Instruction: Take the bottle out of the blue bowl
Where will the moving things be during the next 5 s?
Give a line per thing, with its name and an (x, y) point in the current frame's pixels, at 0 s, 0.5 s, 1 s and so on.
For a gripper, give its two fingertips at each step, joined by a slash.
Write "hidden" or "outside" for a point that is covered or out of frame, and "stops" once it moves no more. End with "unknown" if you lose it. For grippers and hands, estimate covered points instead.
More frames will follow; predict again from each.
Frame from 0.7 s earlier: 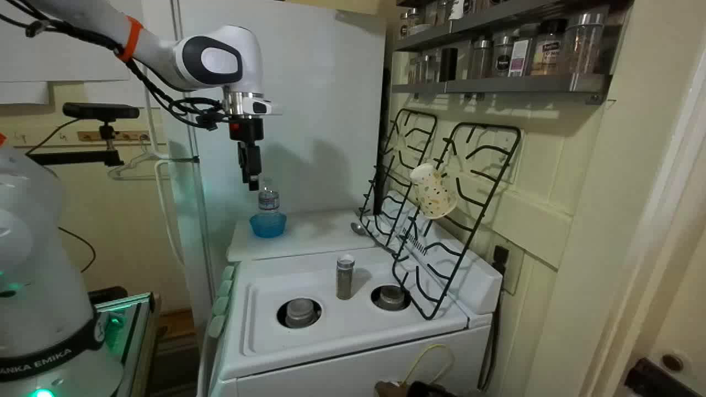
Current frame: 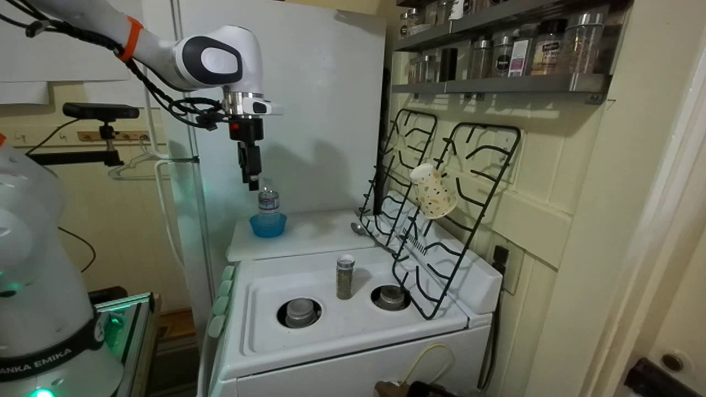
clear plastic water bottle: (269, 207) (269, 207) (269, 207) (269, 207) (269, 207) (269, 207) (270, 207) (271, 207) (276, 198) (285, 178) (303, 170)
gripper: (255, 191)/(248, 184) (255, 191)/(248, 184) (264, 186)/(256, 180) (281, 180)/(265, 174) (280, 180)/(259, 174) (275, 180)/(253, 174) (275, 184)/(259, 180) (275, 183)/(267, 182) (272, 179)/(264, 179) (276, 158)/(268, 158) (299, 140)/(292, 140)

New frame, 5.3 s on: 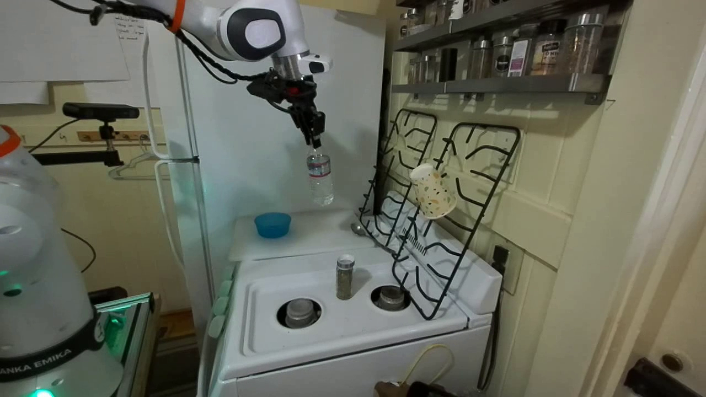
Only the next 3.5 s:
clear plastic water bottle: (320, 175) (323, 187) (335, 204) (344, 215) (352, 225) (354, 230) stops
gripper: (317, 147)/(311, 144) (322, 159)/(316, 156) (333, 174)/(328, 171) (346, 186)/(342, 182) (352, 196)/(348, 192) (355, 201)/(351, 198) stops

